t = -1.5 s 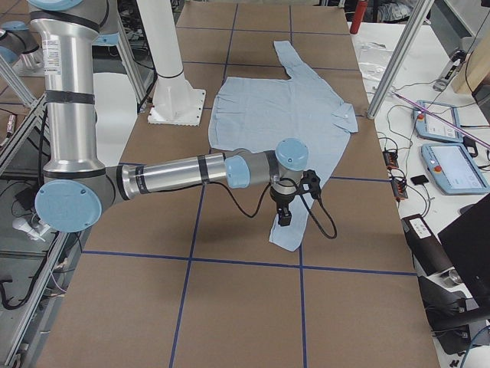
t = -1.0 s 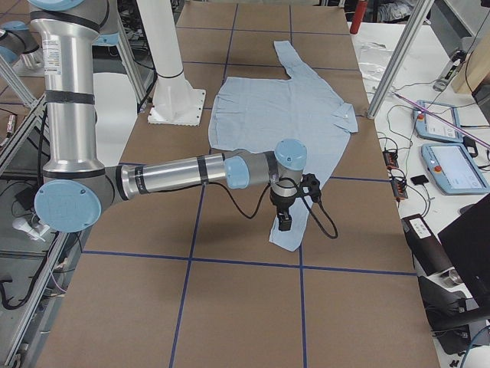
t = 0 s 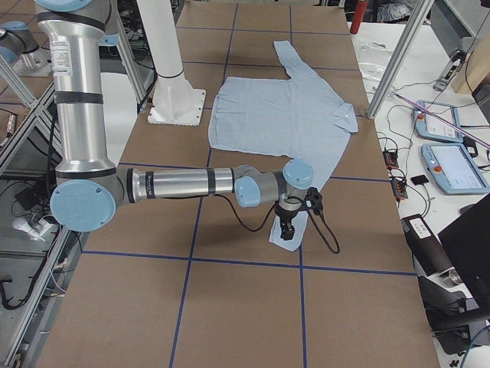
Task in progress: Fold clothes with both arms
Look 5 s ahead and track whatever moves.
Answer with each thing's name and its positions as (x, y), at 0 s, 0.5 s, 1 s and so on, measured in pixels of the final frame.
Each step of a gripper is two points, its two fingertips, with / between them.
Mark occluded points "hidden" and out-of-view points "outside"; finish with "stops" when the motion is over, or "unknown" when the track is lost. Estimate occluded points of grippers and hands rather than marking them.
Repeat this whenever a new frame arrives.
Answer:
light blue shirt: (286, 125) (286, 125) (286, 125) (286, 125) (286, 124) (286, 124) (286, 121) (285, 119) (285, 117) stops
robot's right gripper: (278, 213)/(283, 236) (288, 226)/(294, 248) (291, 232)/(295, 250) (290, 243)/(294, 258) (293, 247)/(294, 251) (302, 226)/(302, 227) (299, 171)/(299, 171) (294, 124)/(294, 124) (302, 96)/(302, 97) (303, 81)/(303, 81) (304, 77)/(304, 78)

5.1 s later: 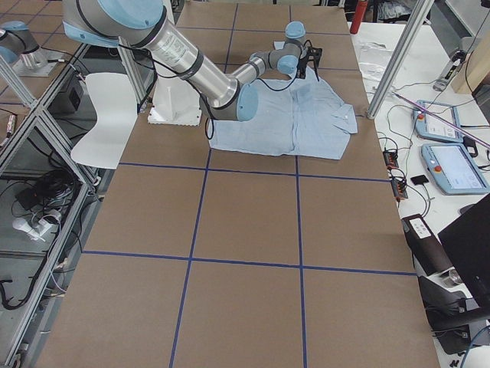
robot's left gripper: (278, 0)/(274, 5) (279, 8)/(275, 12) (285, 18)/(283, 23) (287, 30)/(285, 34) (287, 35)/(285, 39) (287, 39)/(286, 43) (286, 41)/(284, 45) (285, 43)/(284, 45) (287, 43)/(287, 43) (289, 53)/(289, 53) (290, 84)/(290, 84)
robot's right gripper: (303, 77)/(303, 78) (303, 68)/(300, 78) (297, 76)/(292, 89) (290, 93)/(284, 106) (287, 100)/(281, 115) (285, 102)/(279, 117) (286, 102)/(279, 117) (286, 102)/(279, 117) (286, 102)/(279, 118) (287, 115)/(281, 132) (287, 137)/(283, 154)

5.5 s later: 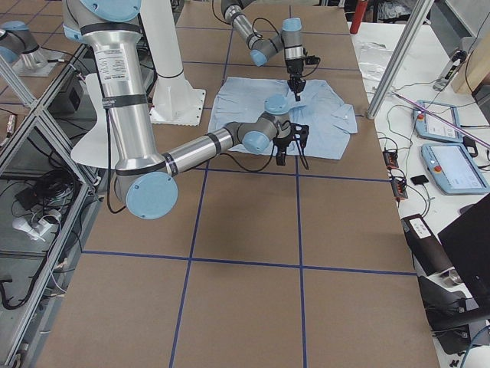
robot's left gripper: (297, 102)/(298, 102) (301, 108)/(301, 108) (300, 109)/(304, 110) (287, 96)/(295, 96) (276, 79)/(282, 77) (276, 75)/(282, 72) stops
robot's right gripper: (287, 147)/(283, 165) (286, 149)/(283, 166) (280, 151)/(276, 169) (258, 142)/(252, 158) (236, 130)/(225, 144) (222, 131)/(210, 142) (217, 137)/(205, 147) (220, 139)/(209, 148) (223, 139)/(213, 148) (223, 141)/(215, 148) (219, 144)/(219, 144)

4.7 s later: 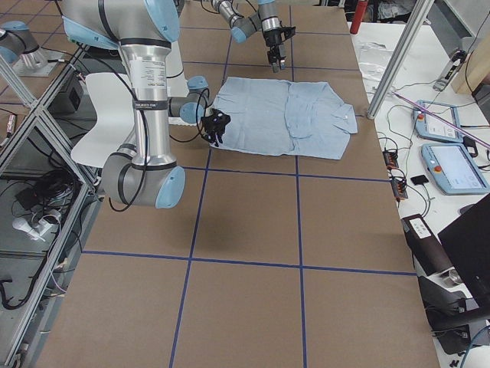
light blue shirt: (281, 119) (281, 118) (281, 118) (281, 118) (281, 117) (280, 117) (277, 114) (274, 112) (274, 110) (281, 110) (287, 111)
robot's left gripper: (276, 73)/(282, 71) (268, 74)/(274, 74) (238, 75)/(242, 79) (230, 75)/(233, 81) (228, 77)/(231, 82) (228, 79)/(229, 81) (225, 76)/(225, 76) (212, 66)/(212, 66) (218, 56)/(218, 56) (245, 44)/(245, 44) (265, 41)/(265, 41)
robot's right gripper: (221, 143)/(217, 147) (219, 141)/(219, 141) (217, 139)/(217, 139) (218, 138)/(218, 138) (218, 138)/(218, 138) (219, 138)/(219, 138) (219, 136)/(219, 136) (207, 131)/(207, 131) (220, 118)/(220, 118) (243, 106)/(243, 106) (262, 106)/(262, 106)

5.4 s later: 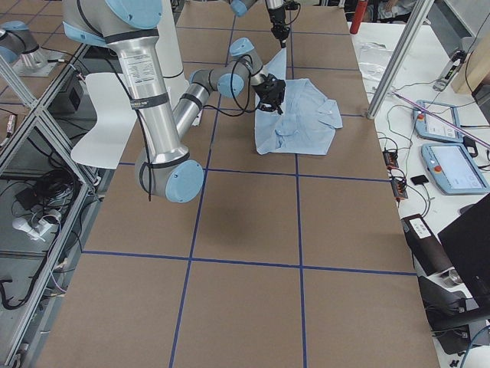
light blue shirt: (292, 111) (295, 113) (298, 114) (300, 116) (300, 116) (300, 116) (300, 117) (300, 117) (300, 117) (279, 121) (259, 126)
robot's left gripper: (283, 49)/(283, 49) (302, 63)/(302, 63) (313, 72)/(313, 72) (315, 74)/(315, 74) (315, 74)/(316, 74) (313, 70)/(315, 70) (312, 69)/(314, 69) (311, 68)/(313, 69) (311, 68)/(313, 68) (310, 67)/(312, 68) (301, 68)/(303, 68)
robot's right gripper: (281, 114)/(281, 114) (301, 129)/(301, 129) (318, 140)/(318, 140) (322, 144)/(322, 144) (328, 141)/(323, 146) (308, 136)/(300, 145) (283, 144)/(274, 153) (277, 148)/(267, 157) (272, 151)/(271, 153) (258, 143)/(258, 143) (207, 136)/(207, 136)

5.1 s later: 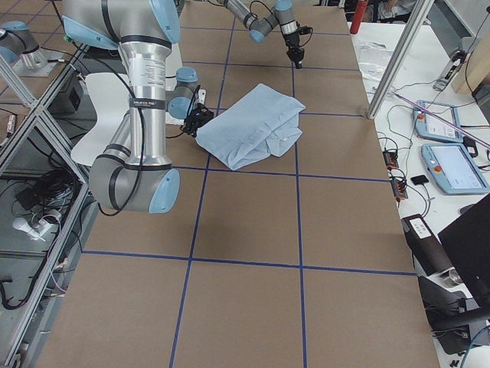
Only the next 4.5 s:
light blue shirt: (254, 127) (248, 127) (242, 128) (239, 129) (239, 128) (240, 128) (258, 119) (276, 111) stops
robot's left gripper: (299, 69)/(301, 69) (277, 73)/(280, 73) (255, 79)/(258, 79) (246, 88)/(250, 89) (247, 92)/(251, 93) (255, 90)/(255, 90) (289, 84)/(289, 84) (320, 83)/(321, 83) (308, 71)/(311, 72) (295, 56)/(297, 57)
robot's right gripper: (197, 137)/(197, 137) (179, 133)/(173, 136) (223, 113)/(207, 122) (246, 107)/(231, 119) (248, 110)/(234, 122) (249, 111)/(235, 123) (251, 110)/(236, 122) (254, 106)/(240, 118) (255, 97)/(243, 110) (240, 97)/(238, 110)

